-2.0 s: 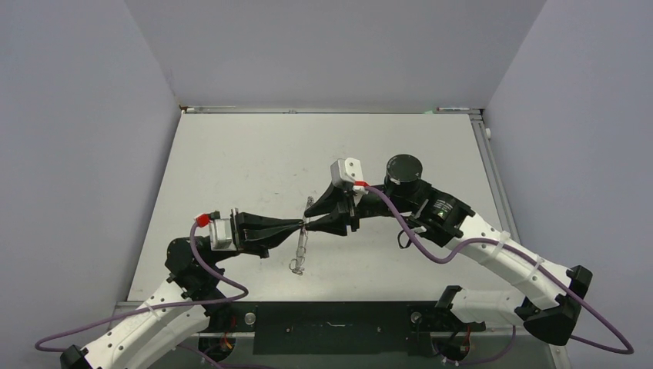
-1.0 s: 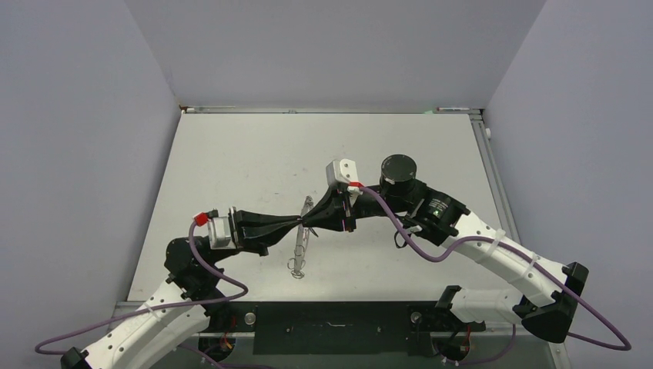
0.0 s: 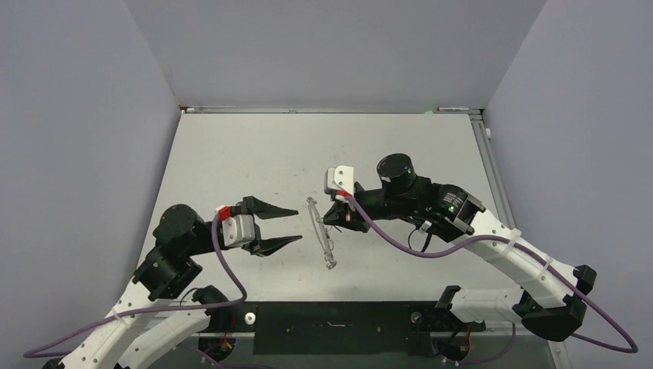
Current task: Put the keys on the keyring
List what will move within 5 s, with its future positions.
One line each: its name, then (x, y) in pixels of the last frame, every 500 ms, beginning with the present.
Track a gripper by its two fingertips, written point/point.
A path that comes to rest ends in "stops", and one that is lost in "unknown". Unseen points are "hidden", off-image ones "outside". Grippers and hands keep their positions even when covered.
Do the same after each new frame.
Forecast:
metal ring plate with small keyrings: (321, 232) (329, 244) (332, 252) (327, 253) (325, 251) (323, 247) (322, 243) (319, 243) (315, 238) (311, 235) (308, 239)
robot's left gripper: (299, 213)/(303, 234) (319, 228)/(319, 242) (325, 236)/(325, 248) (326, 239)/(326, 247) (326, 237)/(326, 246) (326, 241)/(326, 244) (322, 232)/(322, 235) (316, 222)/(316, 225) (310, 219)/(310, 222) stops
robot's right gripper: (323, 222)/(323, 218) (332, 241)/(332, 237) (332, 245)/(332, 241) (327, 248)/(327, 244) (326, 247)/(326, 243) (326, 246)/(326, 242) (323, 245)/(324, 226) (326, 233)/(329, 214) (317, 229)/(317, 213) (312, 232)/(312, 217) (314, 223)/(314, 211)

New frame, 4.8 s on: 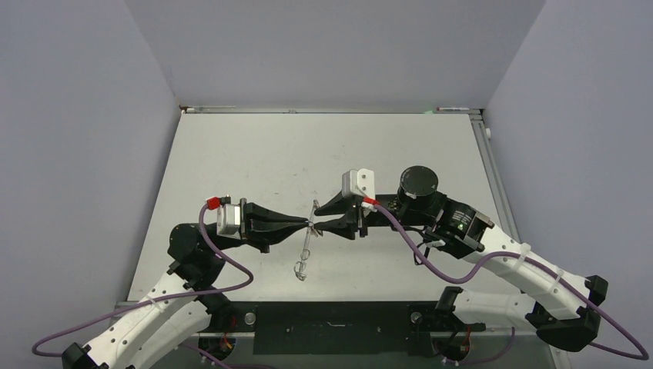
robot's left gripper: (307, 219)/(308, 222) (307, 219)/(308, 222) (307, 219)/(307, 222) (307, 219)/(307, 222) (305, 220)/(305, 224) (301, 212)/(305, 233) (307, 217)/(308, 230) (312, 222)/(312, 232) (314, 225)/(314, 234) (316, 230)/(316, 233) (310, 222)/(311, 225)
robot's right gripper: (313, 225)/(314, 212) (312, 224)/(313, 213) (310, 225)/(310, 215) (307, 226)/(307, 221) (307, 228)/(306, 223) (311, 229)/(311, 225) (316, 228)/(316, 224) (317, 232)/(317, 228) (314, 233)/(314, 229) (315, 234)/(315, 229) (306, 236)/(308, 210)

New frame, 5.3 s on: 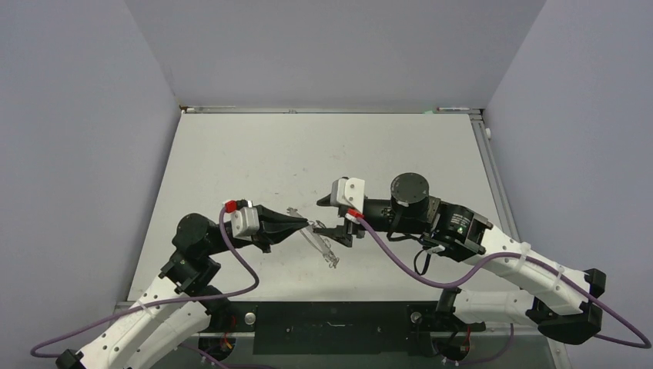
robot's right gripper: (313, 228)/(316, 203) (317, 222)/(318, 210) (313, 225)/(313, 221) (312, 225)/(312, 221) (308, 226)/(308, 221) (308, 231)/(308, 216) (306, 226)/(306, 216) (306, 226)/(306, 221) (308, 226)/(308, 222) (314, 224)/(315, 220) (319, 231)/(319, 226)

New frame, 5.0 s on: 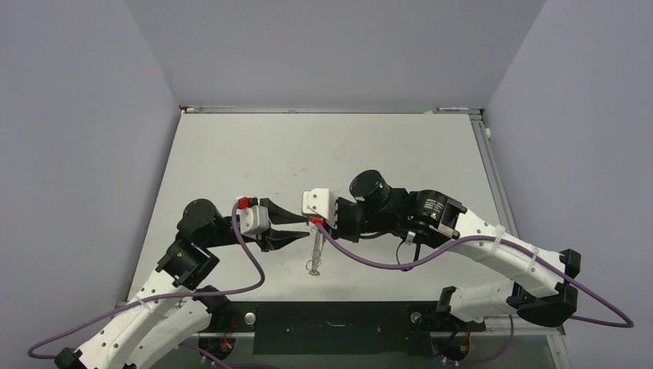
metal ring plate with small keyrings: (319, 239) (316, 243) (317, 246) (316, 246) (314, 244) (313, 242) (312, 236) (311, 234) (308, 236) stops
robot's right gripper: (319, 230)/(319, 226) (318, 232)/(318, 228) (317, 234)/(317, 230) (316, 233)/(316, 229) (316, 233)/(316, 229) (316, 233)/(316, 227) (325, 223)/(328, 202) (317, 221)/(319, 208) (313, 223)/(314, 213) (313, 222)/(313, 218) (311, 223)/(312, 219)

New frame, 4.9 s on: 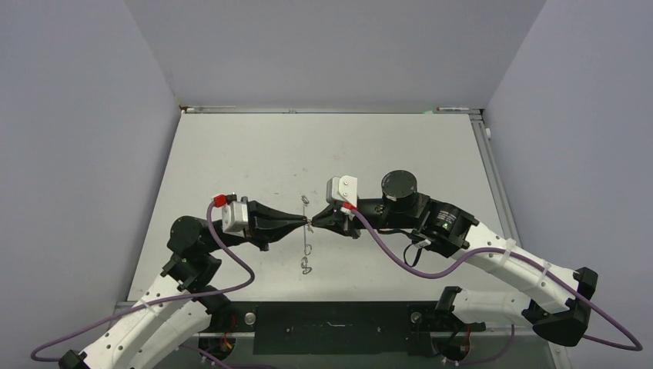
robot's right gripper: (312, 223)/(312, 219) (310, 224)/(311, 220) (313, 227)/(313, 223) (314, 236)/(313, 216) (326, 240)/(329, 215) (317, 240)/(323, 217) (308, 240)/(315, 218) (310, 237)/(318, 215) (314, 236)/(324, 210) (310, 234)/(320, 210) (307, 233)/(314, 215)

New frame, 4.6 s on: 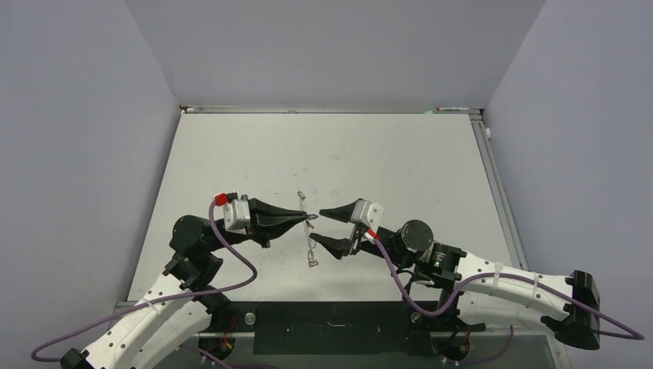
metal ring plate with small keyrings: (307, 228) (306, 229) (304, 230) (304, 236) (303, 239) (305, 239) (304, 236) (311, 230) (318, 232) (321, 228) (321, 220)
robot's left gripper: (306, 212)/(307, 215) (306, 213)/(307, 216) (306, 213)/(306, 216) (306, 214)/(306, 216) (306, 215)/(306, 218) (306, 216)/(306, 219) (306, 216)/(306, 219) (303, 196)/(311, 232) (293, 189)/(308, 222) (280, 176)/(302, 202) (278, 177)/(301, 201)
robot's right gripper: (310, 233)/(318, 211) (307, 232)/(314, 215) (306, 229)/(311, 215) (307, 224)/(308, 220) (308, 223)/(310, 219) (312, 228)/(313, 224) (316, 231)/(317, 227) (313, 233)/(314, 228) (321, 231)/(323, 227) (328, 227)/(329, 224) (332, 215)/(334, 213)

